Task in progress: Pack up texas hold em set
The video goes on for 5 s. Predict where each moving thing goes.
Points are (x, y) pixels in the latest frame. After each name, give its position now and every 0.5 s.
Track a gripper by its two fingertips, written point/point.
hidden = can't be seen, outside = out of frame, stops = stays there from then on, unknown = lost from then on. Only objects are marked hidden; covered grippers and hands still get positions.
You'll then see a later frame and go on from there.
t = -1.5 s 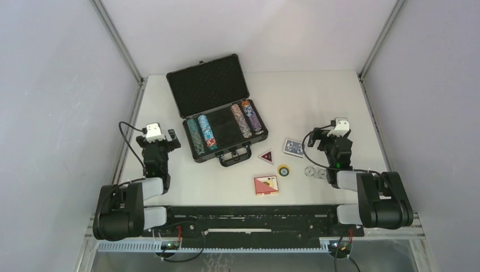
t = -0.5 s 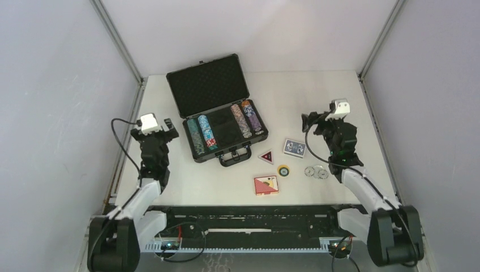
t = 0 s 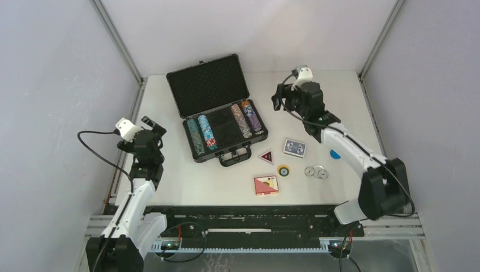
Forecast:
black poker chip case: (217, 109) (217, 109) (217, 109) (217, 109) (217, 109) (217, 109) (217, 109) (217, 109) (218, 109) (228, 107) (234, 104)
robot's left gripper: (136, 139)/(151, 123) (150, 130)/(160, 123) (156, 133)/(164, 126) (156, 129)/(168, 121) (163, 113)/(175, 106) (168, 116)/(180, 109) (170, 115)/(182, 109) (170, 115)/(182, 109) (168, 115)/(181, 108) (170, 117)/(183, 110) (171, 120)/(184, 113)
robot's right gripper: (273, 97)/(290, 95) (269, 99)/(272, 99) (257, 110)/(262, 109) (255, 108)/(264, 107) (243, 87)/(253, 85) (243, 88)/(251, 86) (246, 85)/(250, 84) (244, 88)/(250, 86) (249, 87)/(249, 87) (264, 88)/(264, 88) (271, 87)/(271, 87)

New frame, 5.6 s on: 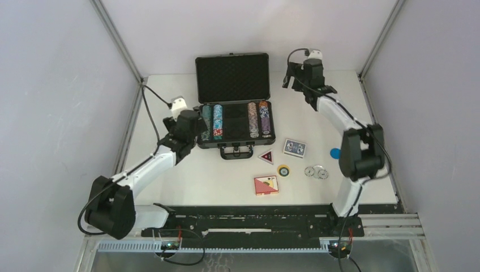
robot's left gripper: (179, 128)/(198, 121) (204, 133)/(225, 131) (240, 128)/(259, 137) (290, 141)/(293, 160) (302, 154)/(298, 172) (307, 153)/(304, 170) (313, 157)/(311, 174) (309, 158)/(309, 175) (310, 156)/(309, 174) (309, 158)/(309, 175) (310, 161)/(311, 179)
robot's right gripper: (283, 80)/(302, 83) (304, 126)/(319, 129) (314, 142)/(333, 147) (334, 137)/(349, 145) (330, 137)/(344, 144) (329, 137)/(343, 144) (329, 137)/(343, 144) (327, 137)/(342, 144) (335, 136)/(347, 142) stops

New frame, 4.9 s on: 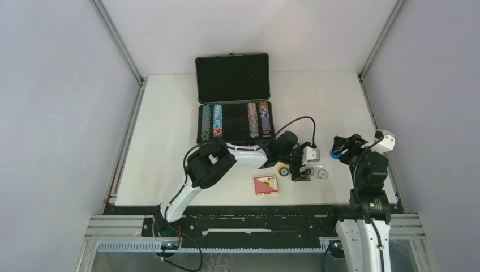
robot's right gripper: (335, 136)/(347, 142) (335, 136)/(347, 142) (335, 136)/(347, 142) (334, 136)/(346, 143) (334, 136)/(346, 143) (334, 136)/(346, 143) (333, 136)/(346, 142) (333, 136)/(346, 142) (334, 136)/(345, 143) (329, 136)/(338, 143) (325, 135)/(334, 142)

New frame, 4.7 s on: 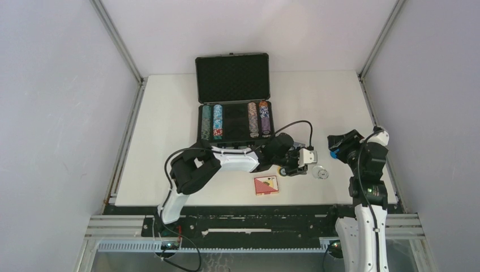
robot's left gripper: (306, 164)/(306, 172) (304, 161)/(304, 170) (298, 150)/(299, 159) (294, 143)/(295, 152) (293, 143)/(293, 152) (293, 144)/(294, 153) (294, 143)/(294, 152) (294, 143)/(294, 152) (294, 143)/(294, 152) stops
robot's right gripper: (329, 136)/(338, 143) (321, 137)/(330, 144) (312, 140)/(321, 145) (298, 146)/(307, 149) (295, 146)/(303, 148) (292, 147)/(298, 147) (291, 147)/(296, 147) (288, 147)/(292, 147) stops

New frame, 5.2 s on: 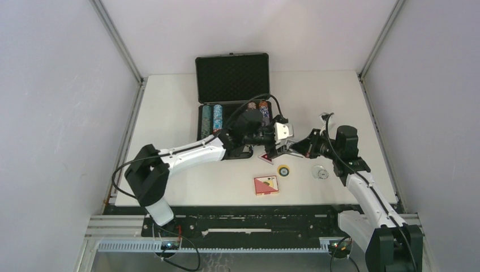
white poker chip: (289, 147) (283, 148) (278, 143) (276, 142) (276, 142) (275, 143) (271, 140) hidden hidden hidden hidden
robot's left gripper: (288, 132)/(291, 150) (268, 116)/(273, 130) (272, 125)/(274, 136) (274, 131)/(274, 141) (275, 140)/(275, 142) (275, 144)/(275, 144) (271, 142)/(271, 142) (262, 124)/(262, 124) stops
robot's right gripper: (290, 146)/(290, 146) (284, 147)/(284, 147) (280, 141)/(280, 141) (278, 141)/(278, 141) (278, 141)/(278, 141) (277, 143)/(277, 143) (278, 139)/(284, 134) (282, 134)/(289, 131) stops

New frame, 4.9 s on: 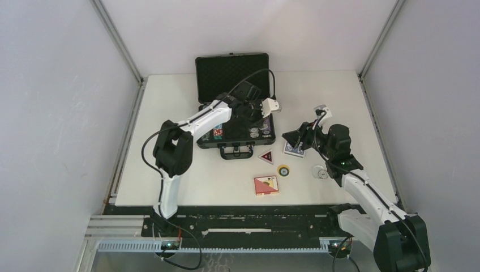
white poker chip: hidden hidden hidden hidden hidden (273, 152) (289, 160) (293, 162) (293, 162) (293, 162) hidden
robot's left gripper: (263, 127)/(263, 127) (265, 126)/(265, 126) (267, 127)/(267, 127) (266, 131)/(266, 131) (265, 133)/(265, 133) (266, 131)/(268, 139) (266, 131)/(268, 139) (261, 120)/(264, 128) (253, 106)/(261, 114) (243, 105)/(253, 110) (232, 103)/(244, 107)
robot's right gripper: (282, 135)/(290, 132) (282, 136)/(289, 134) (282, 136)/(289, 134) (282, 136)/(289, 134) (281, 136)/(289, 135) (281, 137)/(288, 135) (280, 138)/(287, 137) (283, 147)/(295, 147) (279, 153)/(293, 152) (285, 153)/(302, 154) (269, 152)/(286, 150)

